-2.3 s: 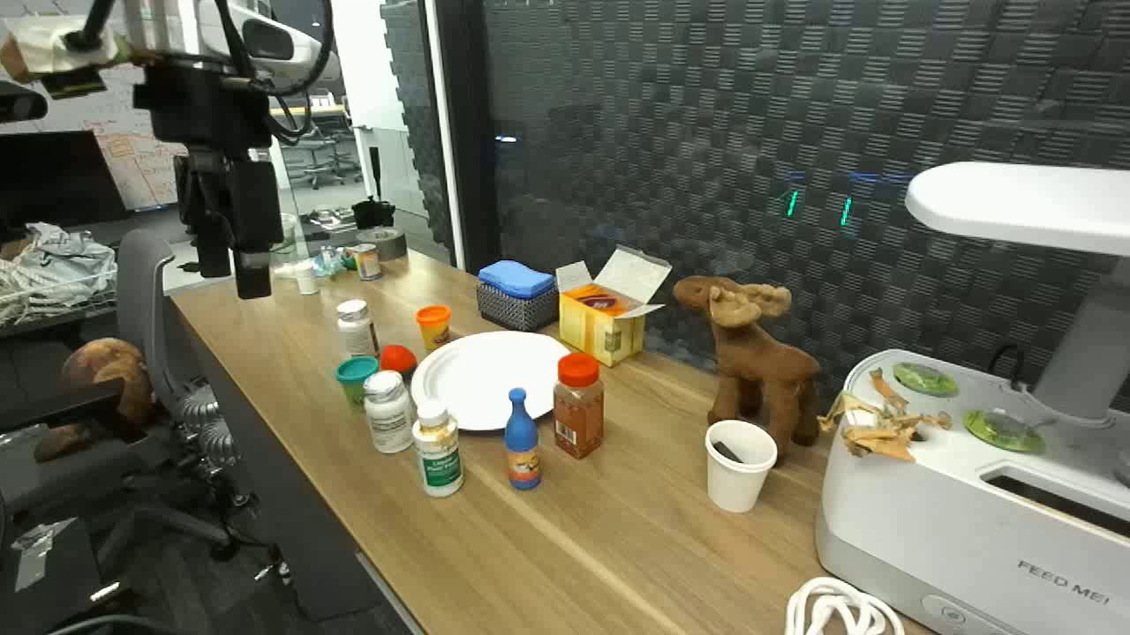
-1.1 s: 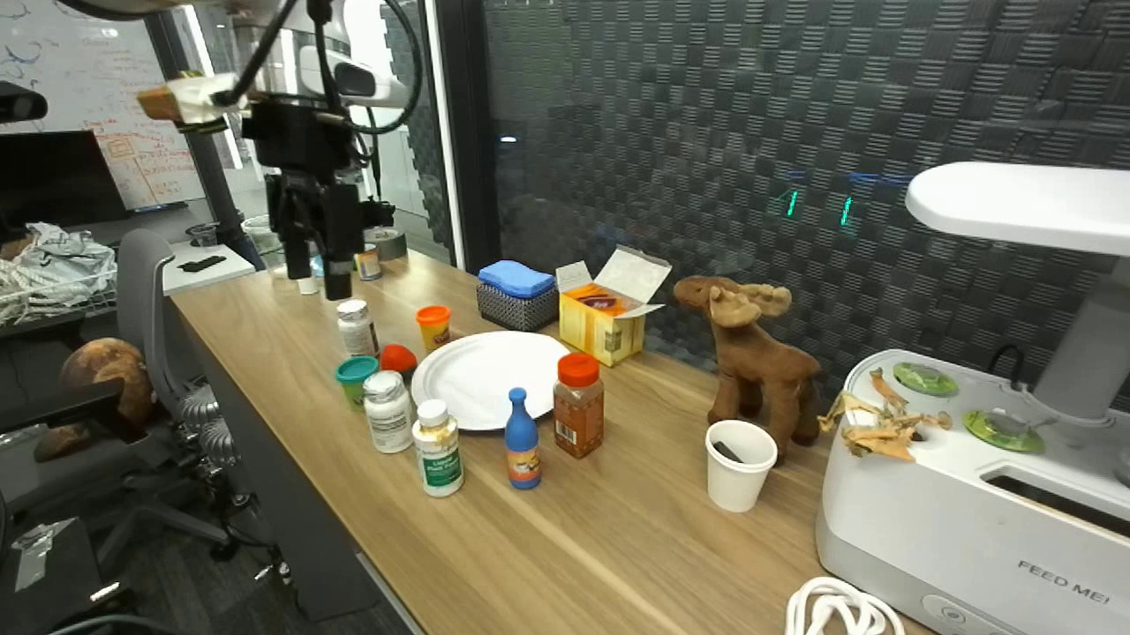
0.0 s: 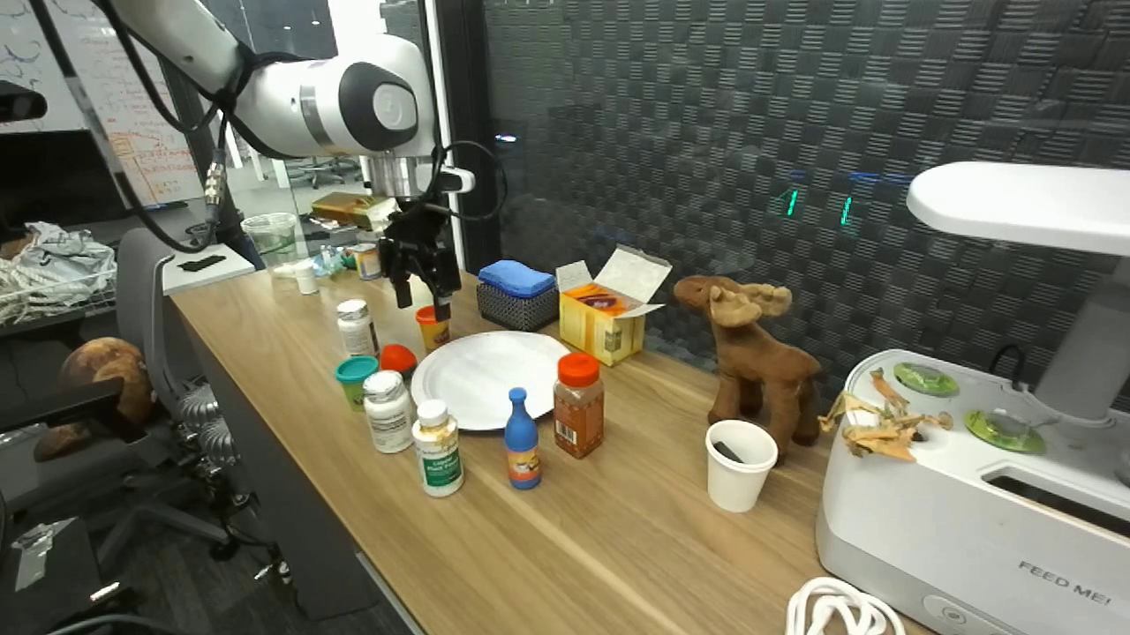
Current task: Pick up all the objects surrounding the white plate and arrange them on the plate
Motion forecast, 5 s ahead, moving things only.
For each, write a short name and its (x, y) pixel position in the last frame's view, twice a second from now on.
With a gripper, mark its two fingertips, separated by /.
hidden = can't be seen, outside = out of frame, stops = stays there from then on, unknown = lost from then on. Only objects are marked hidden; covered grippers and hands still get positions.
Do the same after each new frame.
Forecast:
yellow Play-Doh tub with orange lid: (434, 328) (434, 328) (434, 328) (439, 318) (475, 300) (503, 319) (523, 348) stops
gripper: (444, 318)/(408, 307) (447, 294)/(411, 282) (442, 329)/(406, 314) (451, 319)/(431, 310) (484, 289)/(463, 282) (526, 322)/(505, 314) (535, 347)/(515, 336) (539, 355)/(514, 339) (531, 316)/(498, 297) (442, 288)/(407, 273) (382, 297)/(338, 285)

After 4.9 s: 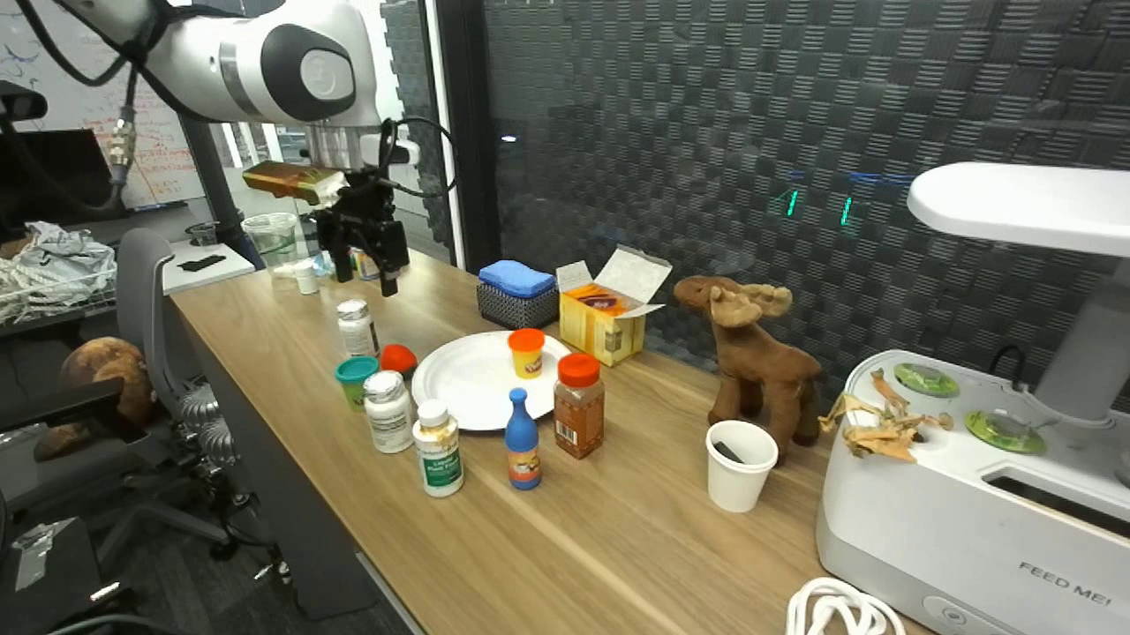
small white pill bottle: (357, 330) (357, 330) (357, 330) (357, 330) (357, 330) (387, 316) (422, 319) (458, 327) (493, 336) stops
gripper: (391, 293)/(350, 280) (364, 307)/(315, 296) (358, 315)/(303, 307) (372, 309)/(319, 302) (367, 319)/(337, 316) (389, 307)/(364, 305) (467, 281)/(444, 279) (492, 313)/(471, 309) (502, 324)/(481, 319) (506, 323)/(478, 314) (494, 289)/(455, 275)

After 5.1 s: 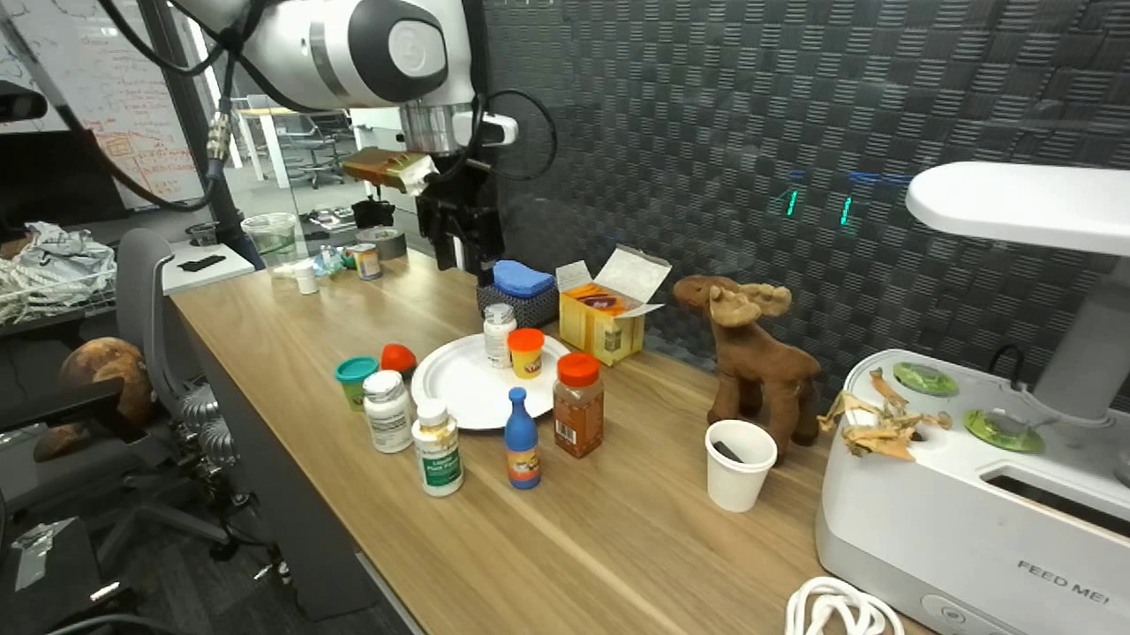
green Play-Doh tub with teal lid: (360, 381) (360, 381) (360, 381) (360, 381) (360, 381) (360, 381) (362, 379) (381, 342) (420, 325) (444, 340) (454, 344)
gripper: (487, 284)/(448, 270) (405, 306)/(372, 288) (367, 364)/(326, 346) (376, 366)/(324, 352) (381, 379)/(322, 368) (386, 374)/(338, 368) (381, 372)/(348, 368) (391, 335)/(363, 328) (439, 317)/(418, 309) (456, 339)/(438, 329) (469, 347)/(453, 335)

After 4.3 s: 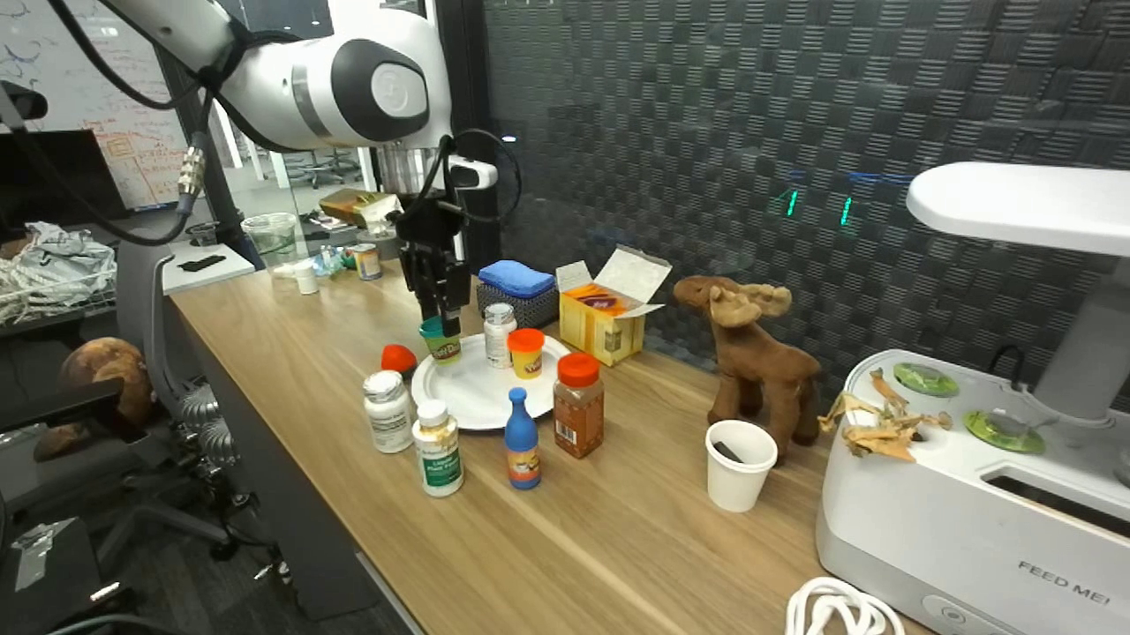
white pill bottle with grey label: (388, 411) (388, 411) (388, 411) (388, 411) (388, 411) (388, 411) (388, 411) (389, 411) (394, 408) (421, 390) (456, 367)
gripper: (452, 334)/(433, 324) (466, 346)/(449, 335) (470, 344)/(454, 331) (475, 342)/(449, 320) (462, 323)/(432, 303) (430, 325)/(388, 307) (418, 374)/(371, 352) (423, 401)/(377, 378) (413, 395)/(390, 385) (416, 362)/(394, 353) (468, 344)/(446, 335)

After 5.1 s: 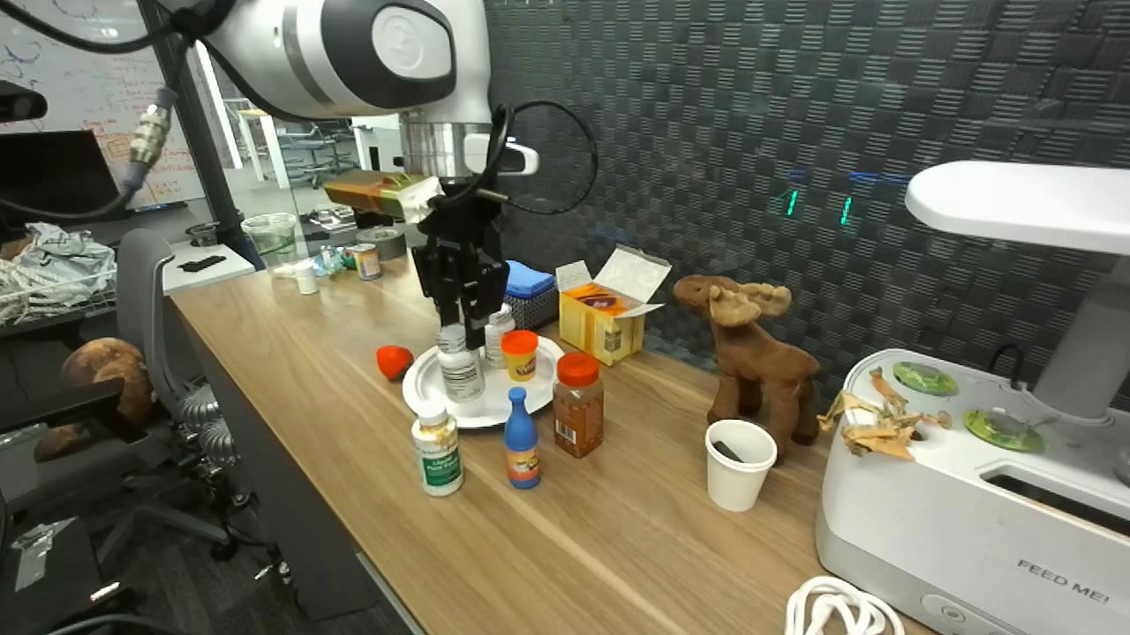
white pill bottle with grey label: (461, 363) (488, 366) (512, 369) stops
gripper: (475, 346)/(453, 337) (514, 354)/(492, 345) (529, 356)/(507, 347) (543, 344)/(500, 330) (494, 266)/(454, 257) (432, 297)/(409, 276) (435, 392)/(417, 352) (418, 412)/(404, 360) (411, 439)/(399, 385) (423, 429)/(416, 405) (427, 417)/(427, 417)

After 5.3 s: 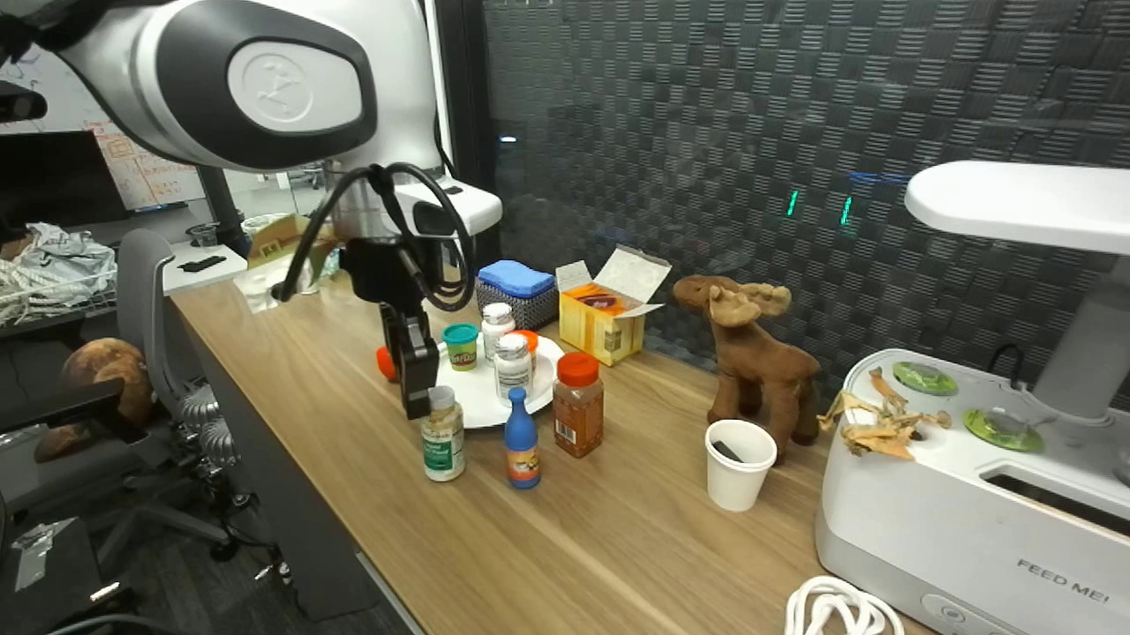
pill bottle with green label: (443, 436) (440, 436) (440, 436) (440, 436) (440, 436) (434, 426) (427, 364) (451, 346) (464, 348) (476, 350) (480, 351)
gripper: (420, 415)/(416, 408) (418, 406)/(399, 378) (439, 400)/(409, 366) (452, 406)/(421, 373) (448, 409)/(435, 394) (442, 400)/(432, 388) (432, 325)/(421, 318) (461, 319)/(448, 313) (492, 325)/(478, 320) (494, 326)/(479, 320) (512, 308)/(472, 296)

